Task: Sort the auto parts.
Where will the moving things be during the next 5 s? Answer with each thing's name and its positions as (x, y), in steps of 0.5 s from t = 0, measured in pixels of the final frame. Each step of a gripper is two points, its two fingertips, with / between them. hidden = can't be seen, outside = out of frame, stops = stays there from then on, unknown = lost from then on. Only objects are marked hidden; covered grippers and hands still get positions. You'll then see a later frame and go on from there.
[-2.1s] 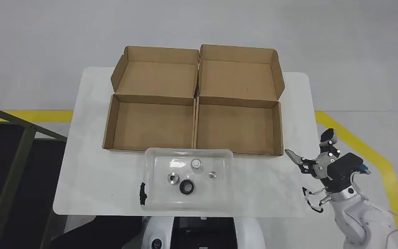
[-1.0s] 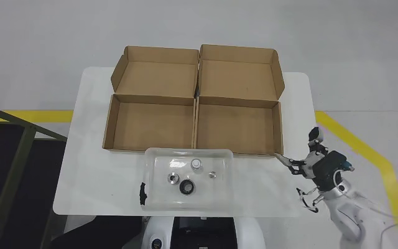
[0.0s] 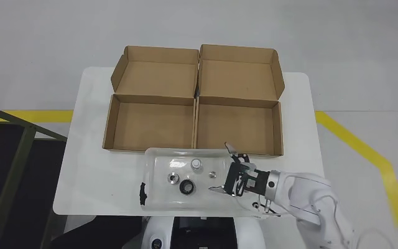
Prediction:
small white plastic bottle: (197, 165) (197, 165) (197, 165) (197, 165) (197, 165) (197, 164) (196, 161) (197, 149) (201, 138) (206, 128) (212, 118)
robot's right gripper: (210, 191)/(224, 145) (193, 198)/(202, 151) (190, 195)/(197, 152) (191, 184)/(196, 156) (192, 177)/(197, 154) (194, 169)/(197, 157) (193, 167)/(196, 155) (191, 157)/(195, 143) (214, 139)/(217, 122) (219, 136)/(222, 119) (208, 121)/(215, 110)

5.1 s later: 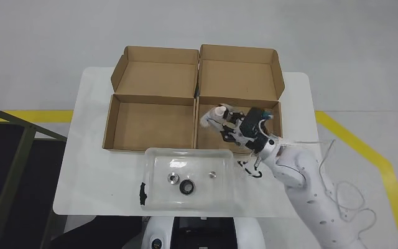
small white plastic bottle: (213, 116) (215, 118) (212, 120) (211, 121) hidden (213, 127) stops
robot's right gripper: (209, 119)/(216, 109) (209, 120)/(216, 112) (206, 123)/(213, 116) (205, 124)/(213, 117) (199, 136)/(224, 107) (196, 156)/(220, 115) (200, 193)/(211, 146) (204, 201)/(209, 157) (209, 195)/(215, 154) (210, 188)/(214, 158) (210, 185)/(212, 163)

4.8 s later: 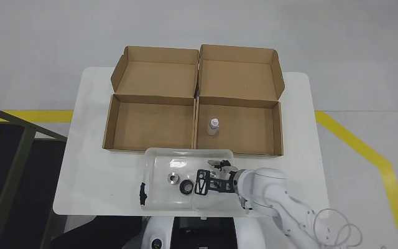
small yellowish part with metal stem: (212, 175) (212, 175) (201, 170) (191, 166) (192, 156) (200, 143) (211, 129) (232, 113) (244, 116) (239, 124) hidden
robot's right gripper: (210, 185)/(213, 160) (210, 180)/(211, 168) (205, 177)/(205, 171) (191, 172)/(193, 164) (188, 158)/(192, 149) (202, 146)/(207, 136) (213, 133)/(218, 124) (234, 114)/(239, 108) (242, 116)/(246, 112) (234, 124)/(238, 121) (228, 128)/(232, 124)

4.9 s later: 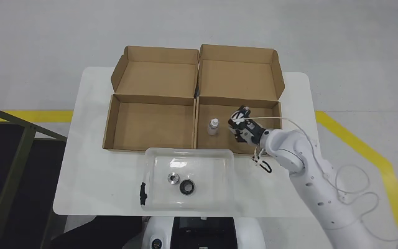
robot's right gripper: (229, 128)/(233, 124) (222, 132)/(231, 122) (220, 128)/(232, 114) (217, 145)/(231, 121) (206, 185)/(218, 148) (196, 202)/(201, 164) (191, 201)/(194, 166) (188, 198)/(189, 169) (184, 197)/(185, 176) (182, 196)/(182, 178) (181, 193)/(182, 176)

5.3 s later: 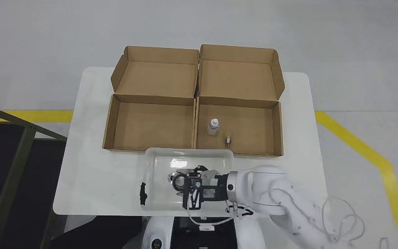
dark hollow metal cylinder: (180, 182) (178, 161) (197, 139) (218, 128) (217, 127) (203, 128) (191, 129) (179, 129) (173, 126) (175, 127) (179, 129)
robot's right gripper: (178, 192)/(179, 173) (173, 172)/(178, 149) (192, 148)/(202, 122) (221, 140)/(230, 111) (221, 138)/(230, 112) (193, 141)/(203, 121) (185, 140)/(193, 124) (172, 136)/(179, 121) (165, 131)/(172, 117) (169, 129)/(176, 116) (169, 130)/(176, 118)

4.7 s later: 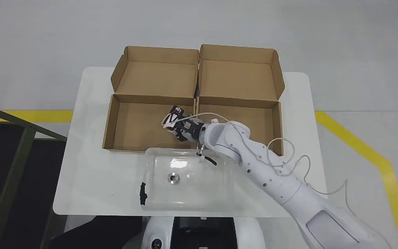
silver metal fitting: (173, 179) (173, 179) (173, 179) hidden (173, 179) (173, 179) (173, 179) (172, 179) (166, 176) (165, 159) (181, 126)
robot's right gripper: (169, 130)/(176, 117) (169, 132)/(177, 118) (153, 147)/(171, 108) (157, 187)/(166, 138) (170, 202)/(175, 157) (170, 199)/(175, 157) (172, 191)/(175, 164) (171, 186)/(172, 173) (164, 186)/(166, 172) (158, 168)/(162, 151) (172, 133)/(180, 114)

